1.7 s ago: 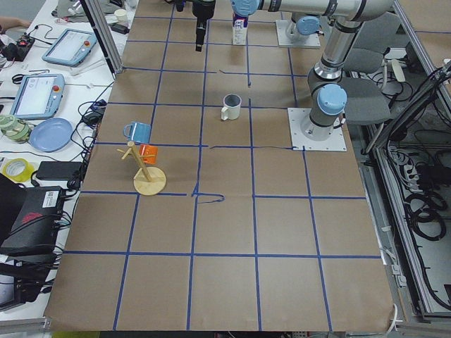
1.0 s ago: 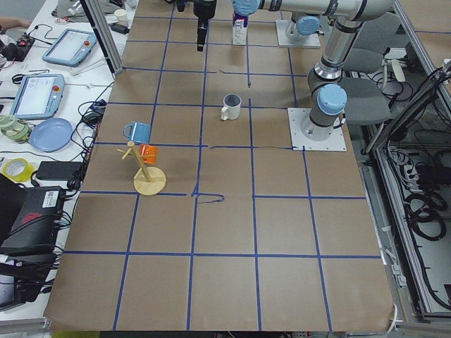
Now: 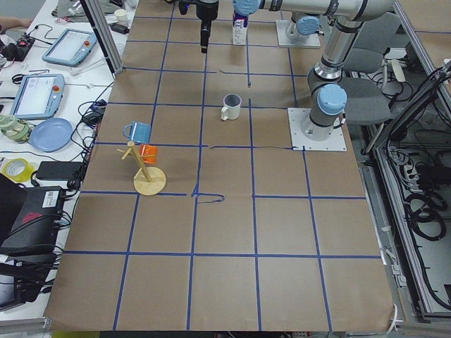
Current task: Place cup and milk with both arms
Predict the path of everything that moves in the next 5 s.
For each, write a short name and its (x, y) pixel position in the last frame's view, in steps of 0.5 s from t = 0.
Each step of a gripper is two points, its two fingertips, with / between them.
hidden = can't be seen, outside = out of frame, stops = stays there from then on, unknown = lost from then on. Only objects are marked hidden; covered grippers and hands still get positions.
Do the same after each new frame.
white mug: (231, 107) (231, 107) (231, 107) (231, 107) (231, 107) (231, 107) (222, 91) (214, 76) (217, 68) stops
left gripper: (204, 54)/(204, 49) (210, 69)/(210, 65) (216, 85)/(216, 80) (222, 101)/(222, 96) (228, 110)/(228, 104) (231, 112)/(231, 108) (224, 96)/(224, 92) (217, 80)/(217, 76) (219, 71)/(219, 67) stops

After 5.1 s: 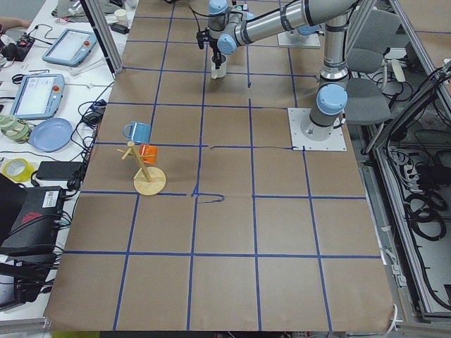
blue and white milk carton: (240, 25) (240, 25) (239, 25) (231, 22) (222, 20) (218, 25) (217, 36) (219, 42) stops
left gripper: (217, 70)/(217, 65) (210, 65)/(210, 61) (204, 61)/(204, 57) stops
right gripper: outside outside (239, 13)/(239, 8) (231, 10)/(231, 6) (223, 7)/(223, 3) (219, 13)/(219, 8) (218, 24)/(218, 19) (219, 31)/(219, 26) (220, 34)/(220, 29) (219, 32)/(219, 27) (217, 25)/(217, 20)

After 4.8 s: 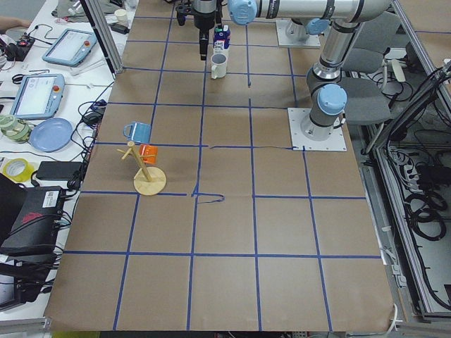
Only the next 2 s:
right gripper: (218, 26)/(218, 21) (214, 22)/(214, 17) (210, 18)/(210, 14) stops

